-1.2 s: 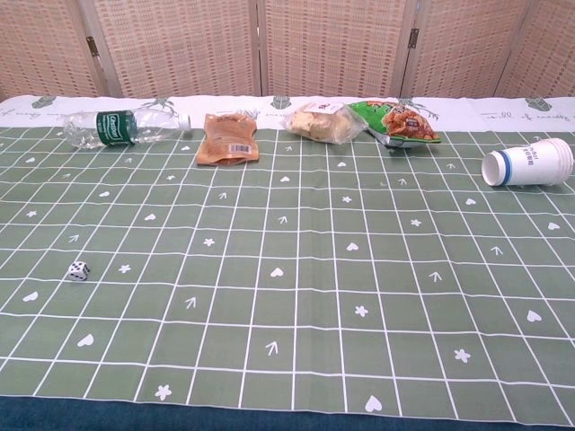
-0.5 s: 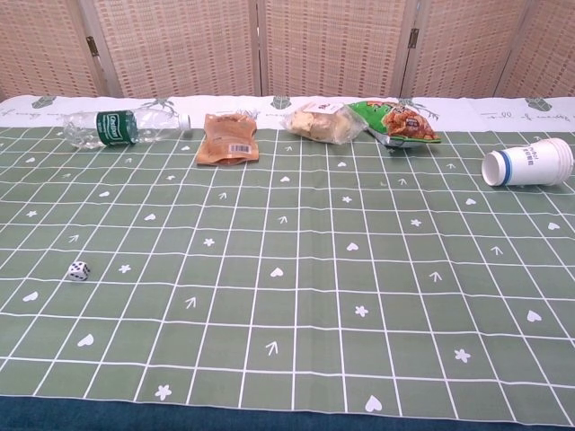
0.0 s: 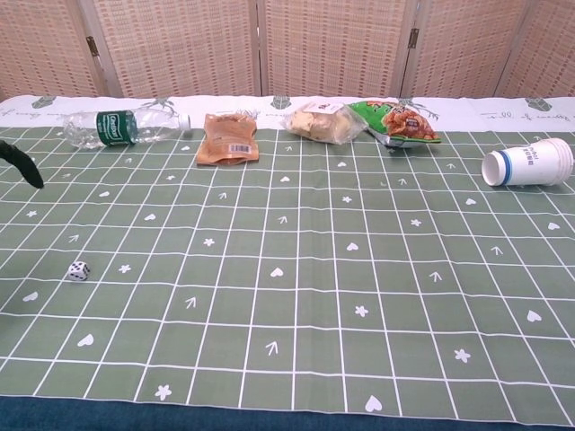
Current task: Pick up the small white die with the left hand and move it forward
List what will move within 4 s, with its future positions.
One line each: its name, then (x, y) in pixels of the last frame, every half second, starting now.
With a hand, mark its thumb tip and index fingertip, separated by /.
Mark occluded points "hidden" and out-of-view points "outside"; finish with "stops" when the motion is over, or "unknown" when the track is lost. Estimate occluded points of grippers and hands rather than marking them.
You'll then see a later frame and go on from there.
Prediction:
small white die: (79, 271) (79, 271) (79, 271) (79, 270) (80, 268) (83, 263) (91, 242) (173, 206) (209, 173)
left robot hand: (0, 247)/(41, 187) (50, 278)/(91, 233) (79, 272)/(102, 246) (77, 270)/(94, 253) (75, 275)/(91, 257) (80, 269)/(89, 255) (88, 249)/(97, 237) (122, 165)/(135, 74) (86, 176)/(109, 75)

